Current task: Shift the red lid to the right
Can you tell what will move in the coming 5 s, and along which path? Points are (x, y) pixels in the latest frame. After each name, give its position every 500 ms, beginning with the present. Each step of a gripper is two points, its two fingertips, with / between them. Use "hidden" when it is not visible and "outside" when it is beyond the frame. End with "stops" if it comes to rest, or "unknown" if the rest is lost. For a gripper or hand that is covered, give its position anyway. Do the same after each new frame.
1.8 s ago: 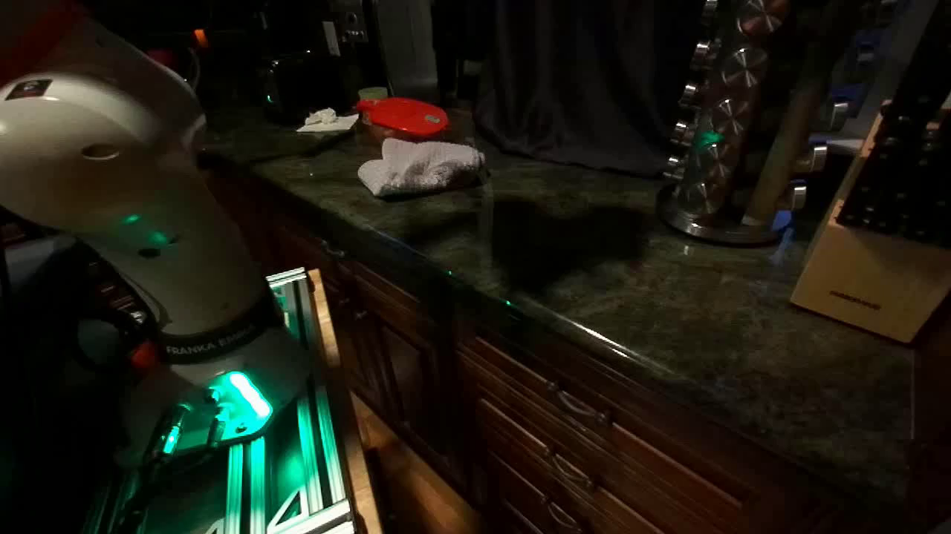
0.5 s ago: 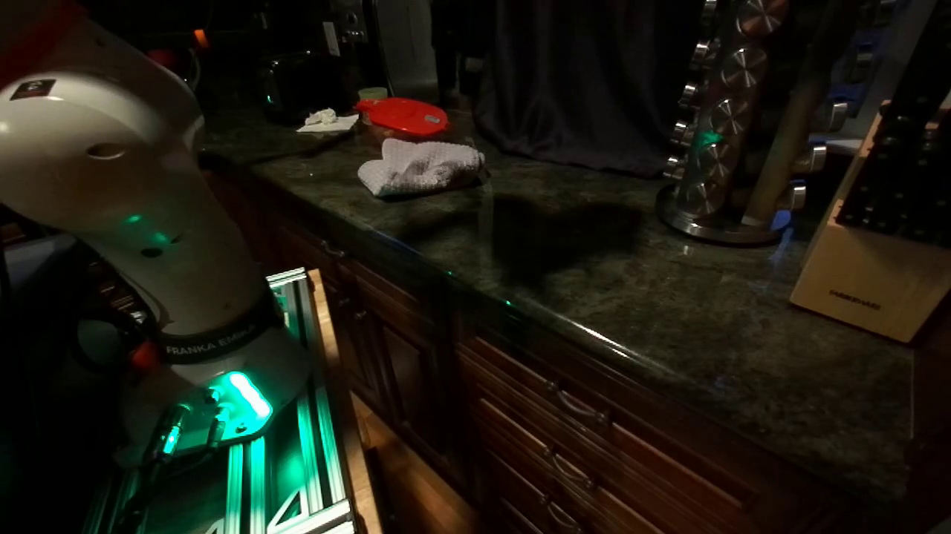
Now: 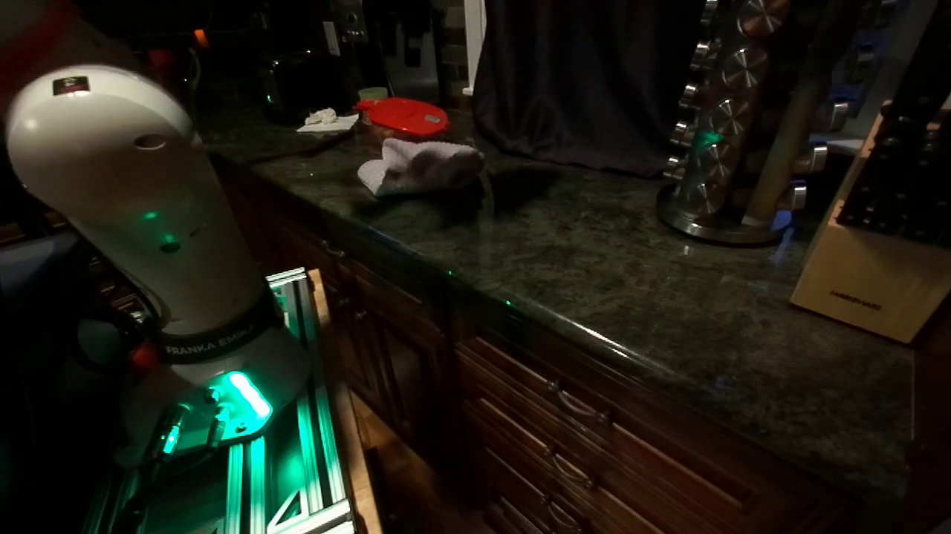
black robot gripper: (391, 68)/(423, 65) (359, 58)/(393, 56) (350, 59)/(384, 57) (344, 63)/(378, 61) (344, 79)/(377, 73) (349, 98)/(380, 89) (353, 107)/(380, 97) (356, 113)/(380, 101) (356, 115)/(377, 103) (351, 114)/(372, 104) (343, 108)/(370, 98)

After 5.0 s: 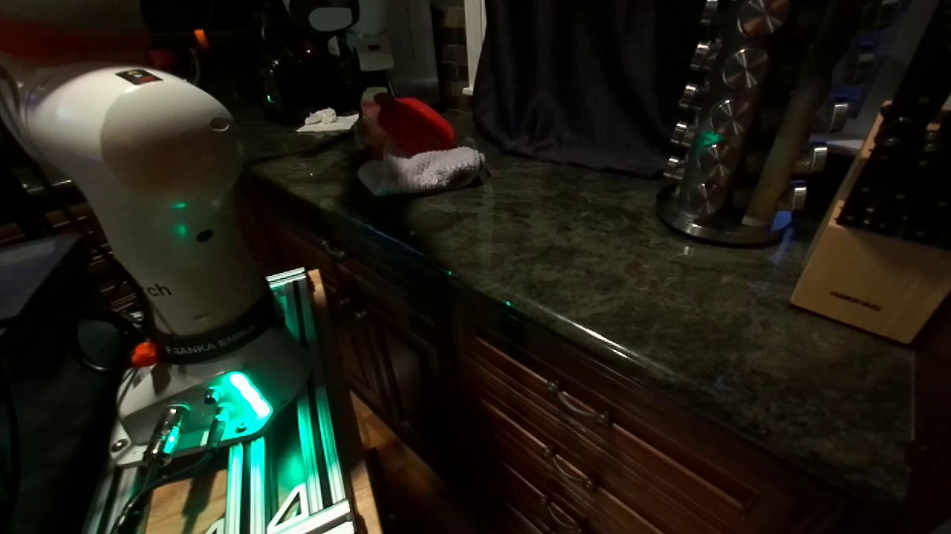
black robot gripper: (343, 108)/(370, 98) (347, 107)/(374, 97) (352, 110)/(377, 100) (359, 115)/(380, 105) (367, 113)/(378, 107) (366, 100)/(373, 96) (357, 87)/(368, 84) (344, 92)/(385, 84) (351, 96)/(393, 87) (359, 100)/(392, 92) (368, 104)/(390, 97)

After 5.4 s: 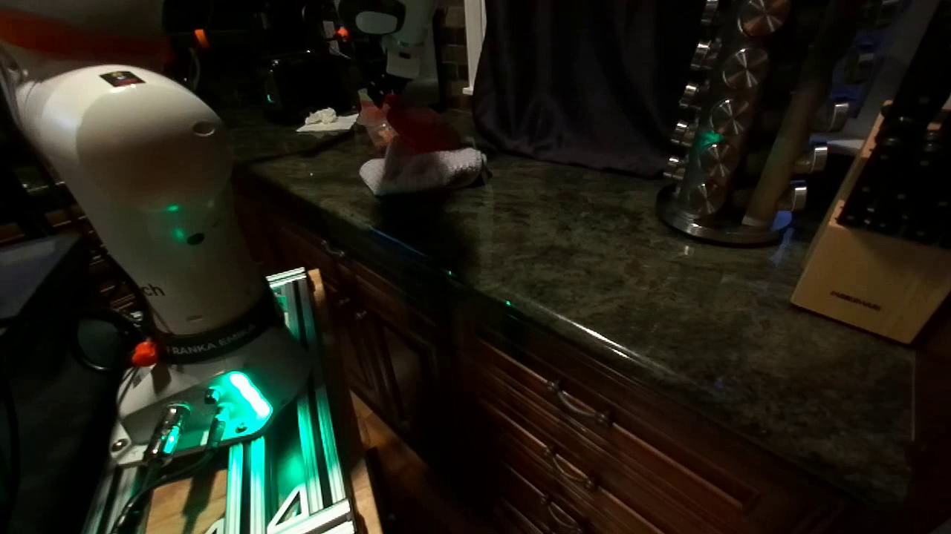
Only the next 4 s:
red lid: (421, 131) (419, 129) (415, 117) (414, 101) (417, 107) (435, 120) (469, 118) (510, 132) (551, 168)
white knitted dishcloth: (423, 169) (423, 169) (423, 169) (423, 169) (423, 170) (430, 173) (443, 177) (452, 179) (453, 179)
black robot gripper: (374, 107)/(388, 101) (380, 107)/(386, 104) (375, 95)/(381, 92) (368, 79)/(374, 76) (377, 75)/(383, 72) (412, 73)/(418, 70) (456, 61)/(463, 59) (484, 54)/(500, 51) (481, 55)/(516, 49)

